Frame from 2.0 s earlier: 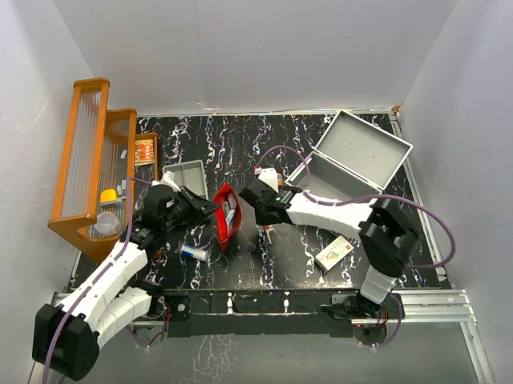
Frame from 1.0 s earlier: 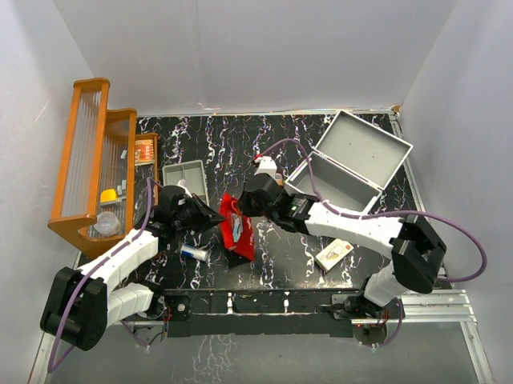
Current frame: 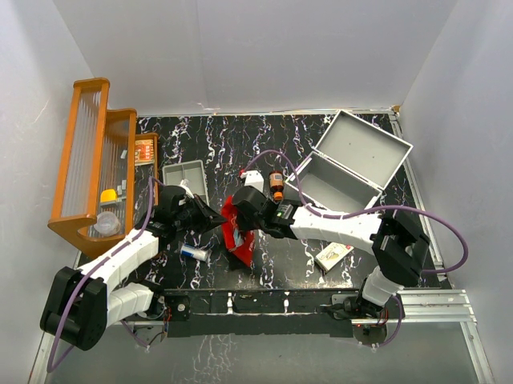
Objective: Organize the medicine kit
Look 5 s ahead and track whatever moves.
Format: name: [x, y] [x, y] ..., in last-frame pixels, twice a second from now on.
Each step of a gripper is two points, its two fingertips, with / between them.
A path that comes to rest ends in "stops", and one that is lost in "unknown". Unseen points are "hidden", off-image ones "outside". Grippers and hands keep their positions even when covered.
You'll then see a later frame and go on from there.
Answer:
red first aid pouch: [238, 231] [238, 234] [238, 233] [238, 232] [240, 231] [241, 230] [241, 228] [240, 223] [238, 216] [240, 210] [240, 208]
robot's left gripper: [225, 219]/[226, 219] [226, 219]/[226, 218] [226, 218]/[226, 218] [226, 218]/[226, 217] [231, 215]/[231, 215] [233, 218]/[234, 218] [238, 218]/[238, 217] [227, 222]/[238, 219] [211, 215]/[226, 216] [216, 225]/[231, 225] [216, 227]/[227, 223]
robot's right gripper: [237, 221]/[240, 220] [243, 223]/[246, 223] [247, 218]/[251, 219] [241, 216]/[249, 219] [247, 212]/[257, 211] [248, 213]/[250, 213] [247, 211]/[249, 211] [249, 207]/[250, 208] [247, 199]/[249, 200] [249, 190]/[251, 191] [247, 189]/[249, 190]

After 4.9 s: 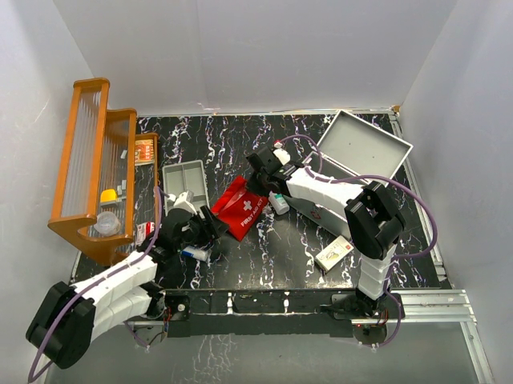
robot's left gripper: [215, 229]/[227, 225] [218, 224]/[226, 221] [224, 220]/[227, 219] [225, 215]/[225, 215] [225, 212]/[226, 212] [229, 206]/[229, 207] [228, 210]/[229, 210] [226, 210]/[226, 210] [223, 207]/[224, 208] [225, 210]/[226, 210] [228, 213]/[228, 213]
robot's right gripper: [247, 189]/[249, 190] [246, 190]/[248, 191] [245, 190]/[247, 191] [242, 186]/[251, 191] [243, 188]/[258, 187] [236, 199]/[248, 197] [223, 198]/[236, 199] [223, 201]/[238, 201] [239, 211]/[252, 209] [233, 214]/[240, 212] [226, 212]/[231, 210]

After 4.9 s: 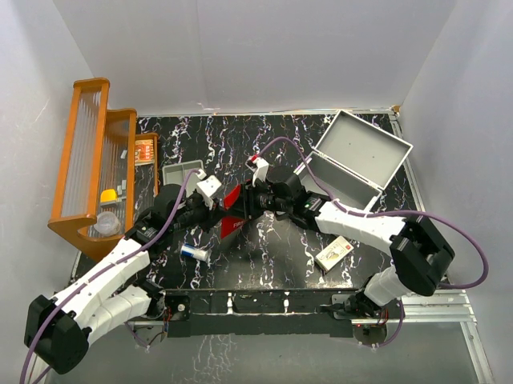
red first aid pouch: [236, 210] [235, 210] [236, 208] [238, 210] [240, 212] [239, 209] [243, 196] [253, 177] [252, 180] [256, 183] [255, 178]
robot's left gripper: [228, 212]/[228, 213] [227, 212]/[228, 213] [226, 212]/[226, 213] [224, 212]/[224, 213] [223, 216]/[224, 216] [225, 217]/[225, 218] [227, 194]/[227, 194] [230, 175]/[231, 176] [231, 182]/[231, 183] [230, 181]/[230, 182] [224, 172]/[230, 183]
robot's right gripper: [227, 212]/[232, 209] [227, 212]/[228, 211] [232, 210]/[233, 209] [249, 202]/[251, 201] [265, 196]/[267, 196] [266, 198]/[271, 197] [269, 190]/[288, 185] [277, 180]/[295, 172] [274, 178]/[279, 162] [283, 189]/[281, 172] [281, 177]/[282, 175]

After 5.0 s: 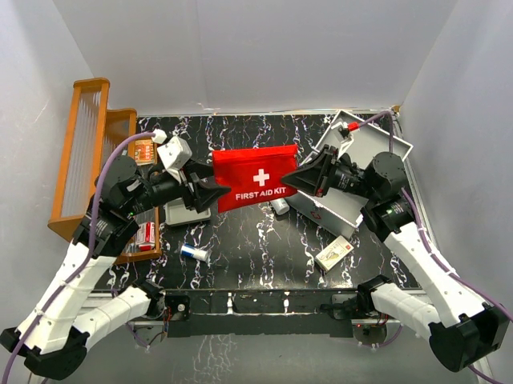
red first aid pouch: [255, 178] [303, 157] [335, 181] [321, 180] [323, 187] [327, 193] [328, 193] [327, 192] [323, 182] [321, 179] [321, 178]
grey metal case with lid: [347, 173] [347, 173] [347, 173] [347, 173] [347, 173] [347, 173] [347, 173] [347, 172] [337, 160] [333, 157] [333, 157]
robot's left gripper: [222, 170]/[231, 186] [207, 179]/[231, 195] [211, 189]/[234, 202] [214, 193]/[236, 207] [219, 196]/[239, 210] [221, 199]/[241, 211] [216, 193]/[238, 205] [212, 199]/[236, 205] [211, 201]/[235, 205] [206, 197]/[231, 198] [187, 202]/[215, 197]
robot's right gripper: [281, 176]/[282, 175] [317, 165]/[320, 166] [346, 185]/[350, 187] [329, 180]/[333, 182] [326, 185]/[340, 190] [316, 183]/[338, 190] [295, 163]/[316, 173] [293, 169]/[302, 171] [287, 165]/[294, 166] [290, 158]/[307, 159] [253, 159]/[271, 155]

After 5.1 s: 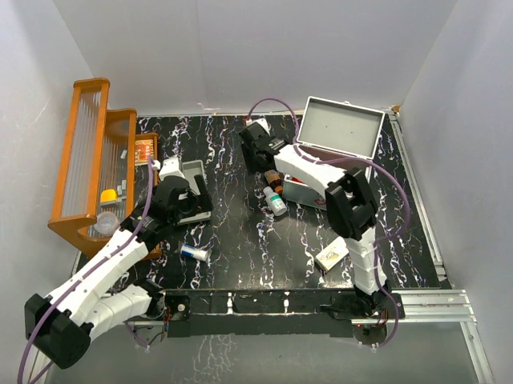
grey divided tray: [186, 193] [186, 193] [186, 193] [192, 194] [199, 196] [209, 202] stops
brown bottle with orange cap: [273, 179] [273, 179] [274, 179] [271, 178] [266, 177] [254, 181] [233, 186] [213, 189] stops
white bottle with green label: [276, 202] [276, 202] [273, 202] [269, 205] stops
robot's left gripper: [182, 203]/[210, 196] [185, 206]/[210, 199] [190, 209]/[215, 203] [203, 210]/[216, 207] [224, 212]/[229, 212] [229, 218]/[244, 216] [189, 200]/[209, 191] [175, 200]/[197, 189] [171, 200]/[194, 189] [178, 188]/[203, 184] [191, 190]/[215, 189]
robot's right gripper: [257, 169]/[274, 165] [265, 177]/[278, 172] [268, 175]/[278, 171] [266, 159]/[277, 156] [259, 167]/[271, 166] [249, 172]/[260, 172] [223, 182]/[232, 182] [209, 182]/[219, 180] [205, 180]/[220, 177] [238, 181]/[256, 177] [263, 204]/[279, 200]

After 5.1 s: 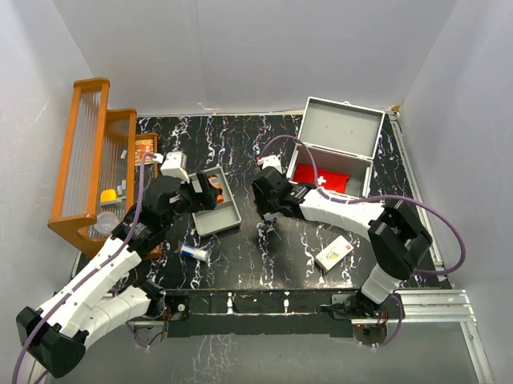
white bottle with green label: [266, 206] hidden hidden [245, 196] [235, 196] [215, 198] [199, 193] stops
robot's left gripper: [192, 191]/[217, 190] [197, 194]/[221, 193] [205, 200]/[229, 195] [223, 205]/[241, 195] [233, 201]/[240, 196] [208, 197]/[217, 192] [192, 193]/[203, 190] [193, 196]/[203, 193] [192, 190]/[203, 186] [192, 191]/[203, 188] [188, 193]/[204, 188]
robot's right gripper: [263, 206]/[278, 201] [263, 215]/[275, 209] [259, 213]/[271, 208] [240, 207]/[250, 204] [234, 211]/[243, 208] [235, 209]/[249, 206] [244, 204]/[259, 201] [246, 207]/[262, 204] [248, 211]/[264, 208] stops

